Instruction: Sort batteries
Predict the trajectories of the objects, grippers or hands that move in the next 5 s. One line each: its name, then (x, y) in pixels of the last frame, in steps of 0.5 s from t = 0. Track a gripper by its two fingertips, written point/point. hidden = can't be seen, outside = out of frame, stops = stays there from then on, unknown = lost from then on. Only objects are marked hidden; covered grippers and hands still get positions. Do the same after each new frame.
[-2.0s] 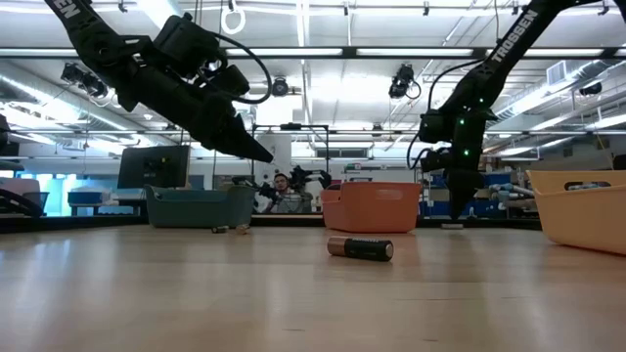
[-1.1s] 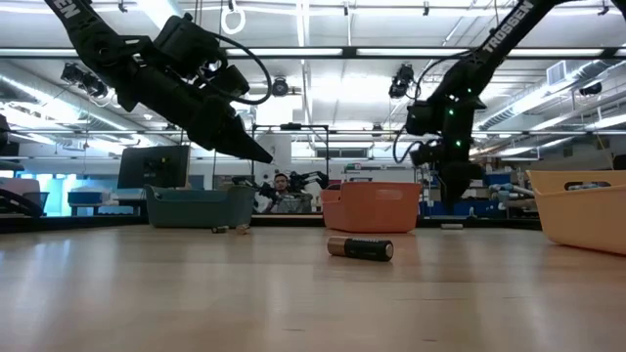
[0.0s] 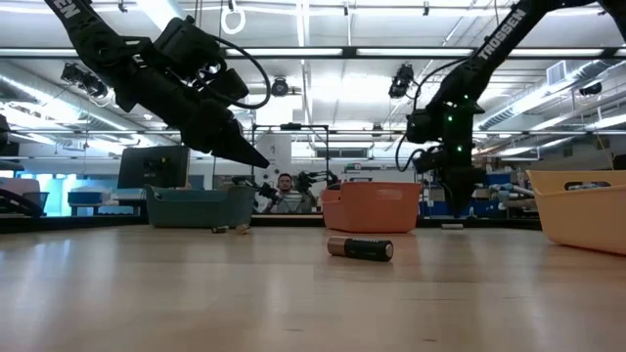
small pale battery: (452, 227) (452, 227) (452, 227) (453, 225) (452, 214) (451, 192) hidden hidden hidden hidden hidden
robot's right gripper: (455, 218)/(450, 214) (456, 236)/(451, 232) (456, 234)/(452, 233) (454, 234)/(453, 233) (453, 220)/(451, 219) (447, 181)/(446, 181) (468, 114)/(467, 115) (564, 83)/(560, 87) outside outside (621, 189)/(610, 191)

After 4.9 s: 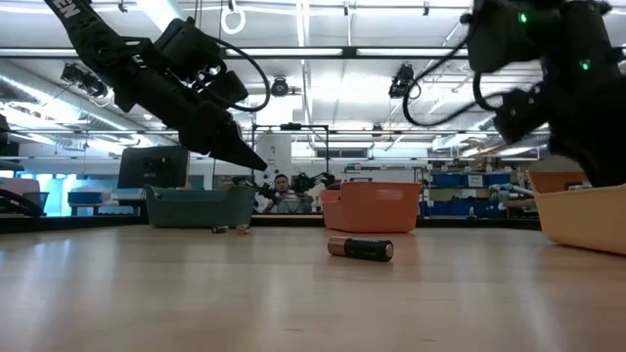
small copper-tipped battery: (243, 229) (243, 229) (243, 229) (243, 229) (243, 229) (245, 226) (249, 208) (254, 190) hidden hidden hidden
robot's left gripper: (266, 168)/(265, 168) (250, 172)/(250, 172) (233, 191)/(238, 186) (241, 195)/(254, 185) (236, 216)/(252, 210) (239, 237)/(255, 233) (242, 239)/(245, 240) (254, 191)/(256, 192) (196, 153)/(199, 153) (193, 197)/(196, 197) (185, 223)/(188, 224)
robot's right gripper: outside (509, 123)/(504, 132) (408, 93)/(407, 105) (397, 94)/(396, 101) (391, 97)/(388, 101) (392, 114)/(390, 117) (387, 113)/(386, 115) (374, 105)/(374, 108) (371, 102)/(371, 105) stops

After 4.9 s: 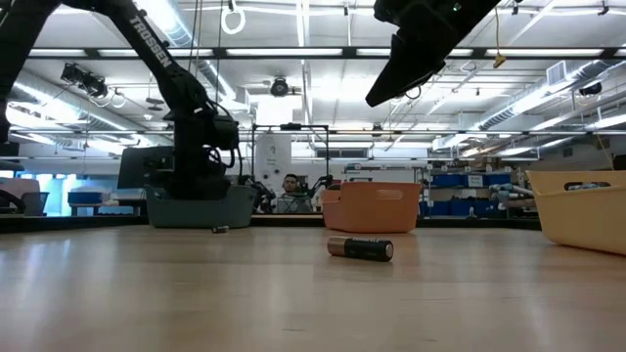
slim black and copper battery: (220, 230) (220, 230) (220, 230) (220, 230) (220, 230) (220, 230) (220, 230) (222, 230) (226, 230) (230, 232) (236, 233)
robot's left gripper: (185, 221)/(189, 222) (190, 213)/(196, 215) (204, 160)/(210, 160) (222, 153)/(223, 153) (205, 200)/(213, 201) (216, 214)/(226, 215) (218, 220)/(229, 222) (218, 232)/(230, 236) (223, 237)/(224, 239) (225, 234)/(226, 235) (237, 225)/(237, 225)
robot's right gripper: (369, 103)/(370, 105) (368, 101)/(369, 104) (366, 107)/(367, 109) (368, 140)/(368, 141) (368, 144)/(368, 144) (367, 142)/(367, 142) (367, 142)/(367, 142) (367, 142)/(367, 142) (367, 142)/(367, 142) (369, 145)/(369, 145) (372, 149)/(372, 149)

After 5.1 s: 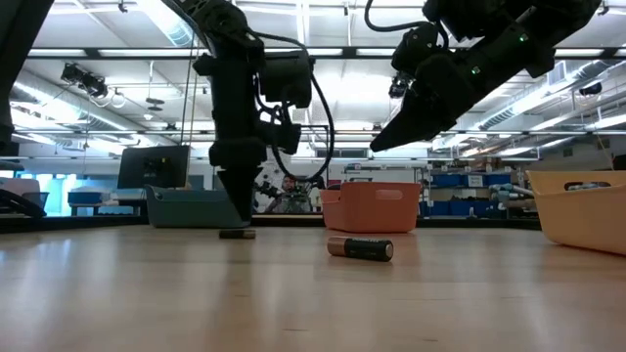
slim black and copper battery: (237, 234) (226, 241) (208, 249) (195, 254) (195, 254) (195, 254) (200, 253) (210, 251) (231, 243) (254, 233) (275, 223)
robot's left gripper: (244, 220)/(244, 220) (227, 198)/(225, 196) (228, 236)/(210, 232) (212, 268)/(185, 280) (202, 252)/(179, 258) (176, 263)/(150, 268) (163, 279)/(157, 281) (191, 272)/(188, 274) (224, 249)/(223, 250) (244, 236)/(243, 237) (264, 225)/(263, 226)
robot's right gripper: (372, 149)/(372, 149) (373, 150)/(373, 151) (377, 149)/(377, 150) (387, 149)/(386, 150) (398, 144)/(397, 145) (406, 130)/(405, 131) (397, 130)/(396, 131) (354, 167)/(352, 169) (296, 197)/(295, 202) (293, 213)/(296, 214) (294, 214)/(296, 216)

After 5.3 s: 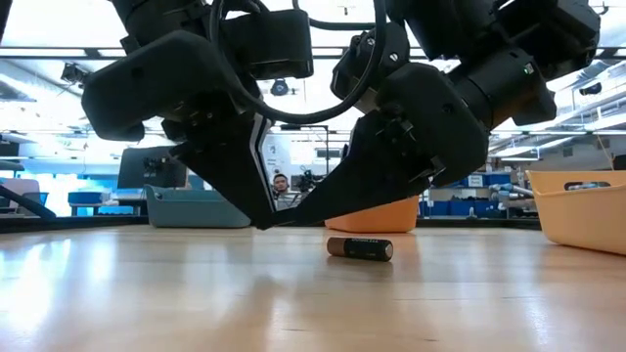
slim black and copper battery: (281, 219) (285, 225) (302, 215) (333, 164) (349, 137) hidden hidden hidden hidden hidden hidden
robot's left gripper: (269, 219)/(268, 221) (278, 215)/(277, 215) (295, 142)/(295, 143) (297, 133)/(297, 133) (273, 141)/(273, 141) (265, 172)/(265, 172) (269, 170)/(269, 171) (277, 167)/(277, 167) (278, 165)/(278, 166) (278, 165)/(278, 165) (261, 144)/(261, 144)
robot's right gripper: (297, 218)/(298, 219) (302, 222)/(301, 222) (319, 216)/(318, 216) (352, 144)/(352, 144) (366, 152)/(367, 152) (376, 202)/(378, 202) (396, 205)/(398, 205) (375, 213)/(377, 213) (377, 215)/(382, 213) (373, 157)/(373, 157) (378, 154)/(378, 155)

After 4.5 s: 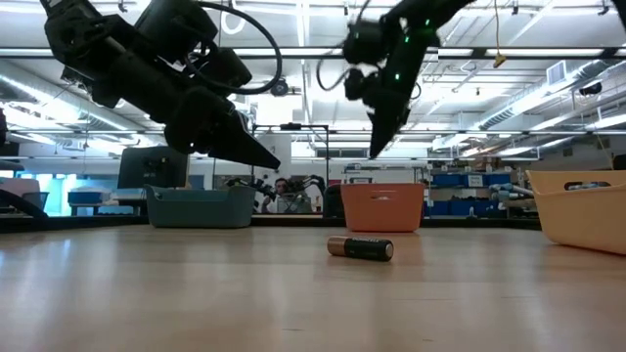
black and copper Duracell battery: (360, 248) (360, 248) (360, 248) (360, 248) (358, 249) (335, 221) (318, 174) (296, 126) (288, 114) stops
robot's left gripper: (278, 165)/(278, 165) (261, 144)/(261, 144) (252, 133)/(252, 133) (245, 123)/(244, 123) (245, 122)/(244, 121) (258, 117)/(257, 116) (256, 94)/(256, 94) (265, 109)/(264, 102) (278, 126)/(278, 113) (287, 114)/(285, 103) (286, 111)/(286, 108)
robot's right gripper: (373, 157)/(373, 157) (378, 154)/(378, 155) (388, 200)/(397, 209) (366, 242)/(381, 242) (375, 273)/(378, 271) (345, 224)/(348, 223) (315, 178)/(318, 178) (301, 126)/(302, 126) (294, 115)/(294, 115) stops

